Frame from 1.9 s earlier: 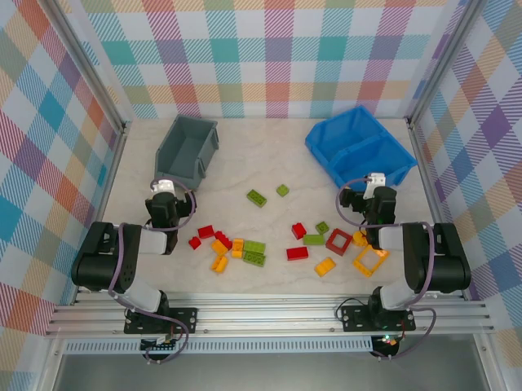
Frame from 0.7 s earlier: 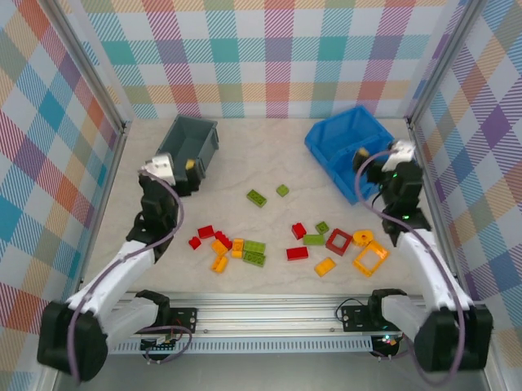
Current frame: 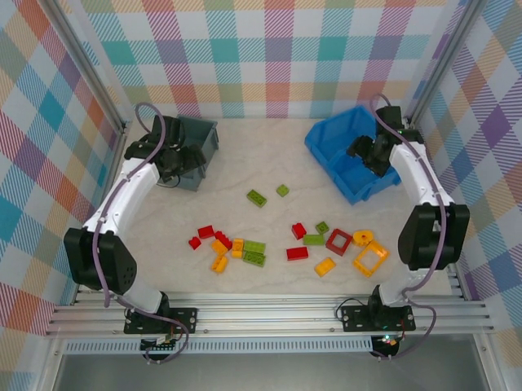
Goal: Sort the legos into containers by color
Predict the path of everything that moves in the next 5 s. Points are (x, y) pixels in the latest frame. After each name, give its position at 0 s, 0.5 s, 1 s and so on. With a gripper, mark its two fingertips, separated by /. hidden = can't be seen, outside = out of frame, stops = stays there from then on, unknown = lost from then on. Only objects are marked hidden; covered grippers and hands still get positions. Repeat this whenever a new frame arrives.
gray bin: (187, 152) (187, 152) (187, 152) (182, 156) (191, 157) (197, 157) (232, 159) (237, 160) (235, 160) (230, 162) (225, 163)
blue two-compartment bin: (360, 153) (360, 153) (360, 153) (341, 152) (294, 156) (288, 173) (315, 161) (314, 158) (309, 156) (302, 155) (296, 155)
long green brick: (257, 198) (257, 198) (257, 198) (257, 198) (256, 199) (254, 221) stops
small green brick: (282, 190) (282, 190) (282, 190) (282, 190) (280, 197) (278, 218) stops
robot's left gripper: (175, 171)/(198, 160) (185, 167)/(205, 159) (189, 158)/(207, 154) (202, 159)/(205, 158) (211, 161)/(215, 160) (220, 160)/(223, 160) (252, 164)/(255, 163) (254, 164)/(264, 162) (252, 148)/(264, 144) (244, 160)/(257, 155) (288, 207)/(304, 209)
robot's right gripper: (353, 154)/(371, 167) (344, 148)/(360, 158) (345, 147)/(357, 154) (335, 149)/(341, 151) (286, 157)/(292, 158) (286, 173)/(292, 173) (311, 158)/(317, 159) (310, 157)/(316, 158) (301, 155)/(307, 156) (291, 156)/(303, 157) (351, 185)/(364, 191)

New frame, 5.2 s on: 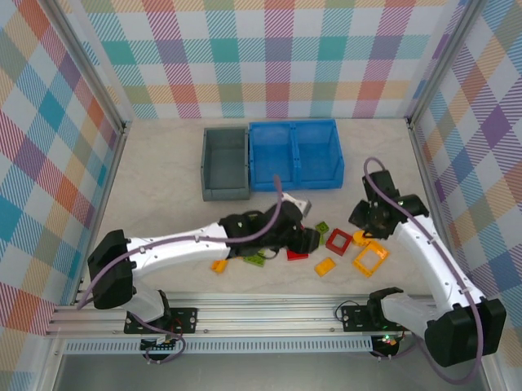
yellow window frame piece: (370, 258) (370, 258) (371, 258) (355, 218) (332, 166) (323, 151) (322, 154) stops
robot's left gripper: (301, 233)/(316, 238) (309, 253)/(324, 260) (308, 251)/(323, 257) (295, 237)/(313, 243) (270, 185)/(291, 186) (270, 194)/(290, 196) (262, 203)/(282, 204) (222, 215)/(239, 212) (207, 248)/(223, 243) (241, 230)/(258, 216) (251, 228)/(257, 208)
robot's right gripper: (356, 219)/(369, 226) (354, 246)/(363, 252) (359, 253)/(362, 255) (362, 215)/(362, 215) (315, 157)/(315, 157) (314, 154)/(314, 154) (306, 142)/(316, 142) (305, 162)/(318, 162) (300, 228)/(314, 225) (299, 230)/(314, 229) (302, 229)/(317, 229)

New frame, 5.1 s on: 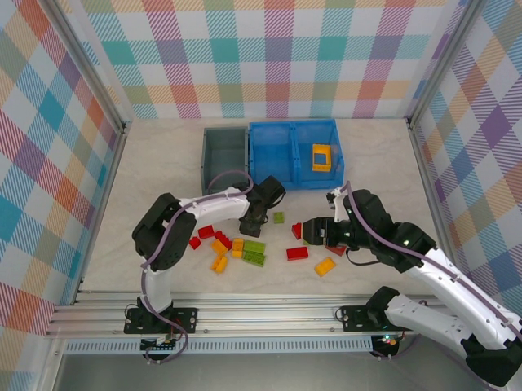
red square frame piece: (338, 242) (338, 242) (338, 242) (338, 242) (338, 242) (338, 242) (338, 240) (310, 206) (281, 170) (268, 150) (267, 157)
robot's left gripper: (252, 229)/(257, 210) (251, 224)/(253, 217) (218, 189)/(222, 183) (222, 173)/(230, 168) (218, 179)/(235, 170) (243, 185)/(266, 181) (266, 223)/(287, 228) (247, 209)/(269, 212) (224, 196)/(249, 196) (224, 198)/(250, 199) (224, 217)/(248, 215)
robot's right gripper: (302, 229)/(317, 229) (301, 229)/(317, 228) (283, 218)/(298, 216) (288, 214)/(303, 213) (323, 230)/(340, 236) (337, 241)/(349, 248) (340, 242)/(346, 246) (327, 214)/(330, 215) (274, 160)/(277, 160) (271, 152)/(275, 152) (267, 146)/(278, 146)

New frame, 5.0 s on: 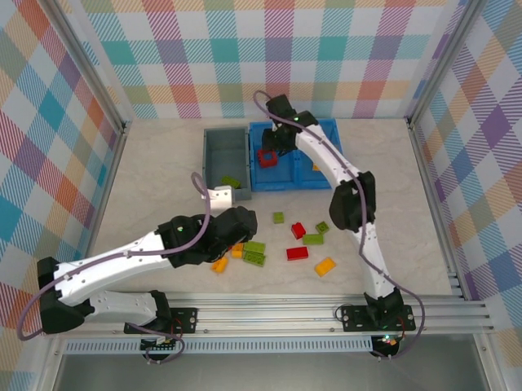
small green brick: (278, 218) hidden (278, 218) hidden hidden hidden hidden hidden hidden (231, 166) (231, 166)
round yellow piece: hidden (360, 233) (360, 233) (360, 233) (360, 233) (360, 233) (360, 233) (360, 233) (360, 233) (356, 231) (336, 199)
robot's left gripper: (224, 217)/(248, 215) (251, 221)/(275, 220) (273, 212)/(292, 212) (274, 216)/(284, 216) (273, 215)/(282, 215) (239, 180)/(247, 179) (222, 163)/(229, 161) (217, 169)/(232, 167) (259, 170)/(281, 171) (289, 217)/(309, 223) (267, 199)/(289, 202)
robot's right gripper: (267, 146)/(278, 145) (302, 173)/(323, 175) (322, 218)/(343, 219) (321, 219)/(342, 221) (320, 219)/(341, 221) (305, 218)/(324, 217) (285, 215)/(304, 212) (309, 209)/(332, 212) (349, 224)/(368, 238) (352, 229)/(365, 238) (325, 189)/(336, 193)

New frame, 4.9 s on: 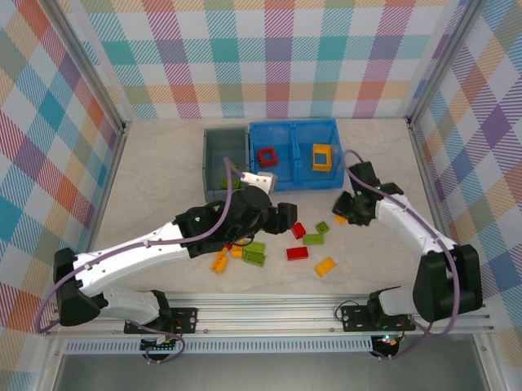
round yellow piece: (343, 216) (317, 157) (310, 148) (306, 155) stops
small red brick: hidden hidden hidden hidden (194, 243) hidden hidden hidden hidden hidden (265, 178)
robot's left gripper: (272, 205)/(294, 209) (266, 192)/(289, 194) (272, 194)/(294, 197) (214, 215)/(234, 209) (183, 248)/(199, 234) (185, 253)/(201, 238) (186, 250)/(198, 240) (184, 238)/(192, 232) (263, 172)/(271, 169) (269, 174)/(280, 172) (267, 167)/(284, 164)
robot's right gripper: (339, 211)/(349, 216) (310, 146)/(320, 149) (304, 146)/(317, 150) (309, 129)/(325, 133) (269, 216)/(285, 210) (269, 221)/(285, 216) (268, 220)/(284, 216) (270, 217)/(287, 213) (295, 191)/(314, 192) (305, 196)/(325, 197) (312, 206)/(333, 209)

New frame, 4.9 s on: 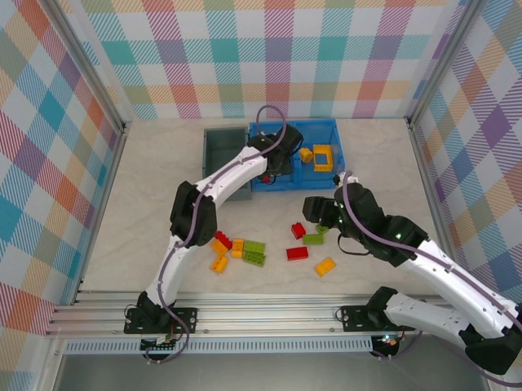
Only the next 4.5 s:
yellow brick: (325, 266) (325, 266) (325, 267) (326, 259) (320, 183) (312, 174) (308, 174) stops
robot's left gripper: (266, 171)/(282, 168) (271, 203)/(293, 207) (262, 237)/(280, 246) (259, 230)/(278, 239) (267, 208)/(289, 215) (257, 220)/(279, 226) (235, 253)/(258, 254) (248, 268)/(273, 254) (247, 266)/(265, 253) (245, 265)/(253, 260)
robot's right gripper: (307, 202)/(329, 203) (319, 247)/(341, 260) (320, 260)/(333, 274) (325, 264)/(331, 270) (318, 177)/(324, 181) (308, 166)/(319, 173) (310, 153)/(327, 161) (325, 198)/(345, 202) (328, 201)/(348, 206) (317, 206)/(334, 210)

